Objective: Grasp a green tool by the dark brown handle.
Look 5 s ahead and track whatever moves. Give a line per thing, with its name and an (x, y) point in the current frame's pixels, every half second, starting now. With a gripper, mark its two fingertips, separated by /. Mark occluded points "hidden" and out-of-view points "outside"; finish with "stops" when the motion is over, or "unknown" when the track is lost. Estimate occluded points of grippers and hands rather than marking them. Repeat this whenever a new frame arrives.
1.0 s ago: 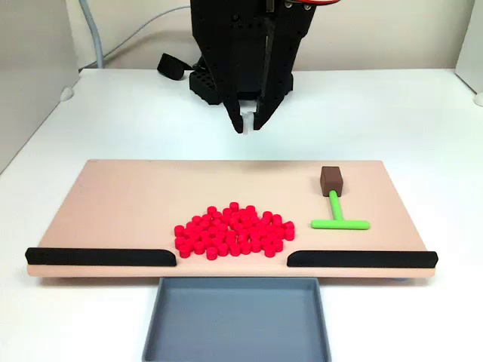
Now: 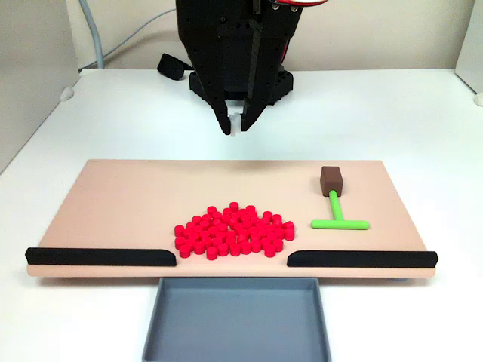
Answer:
gripper: (231, 134)/(232, 134) (244, 134)/(245, 134) (289, 131)/(289, 131) (313, 150)/(314, 150) (328, 154)/(329, 154) (328, 159)/(342, 159) (310, 163)/(348, 164) (309, 176)/(349, 178) (314, 178)/(354, 180) (316, 181)/(348, 182) (314, 181)/(338, 181)

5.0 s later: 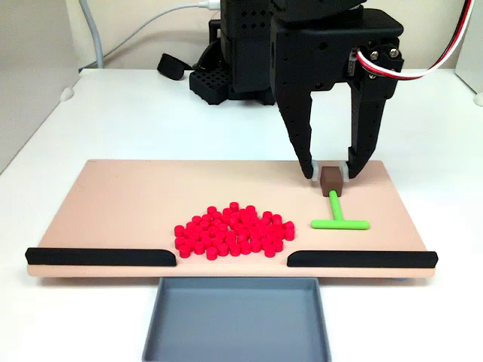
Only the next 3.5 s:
green tool with brown handle: (335, 199) (335, 200) (334, 195) (338, 181) (316, 157) (285, 143) (259, 140) (233, 137)
gripper: (314, 181)/(338, 181) (311, 183)/(336, 184) (311, 182)/(325, 182) (315, 178)/(328, 179) (296, 144)/(310, 143) (254, 122)/(268, 122) (223, 123)/(237, 123) (216, 124)/(230, 124)

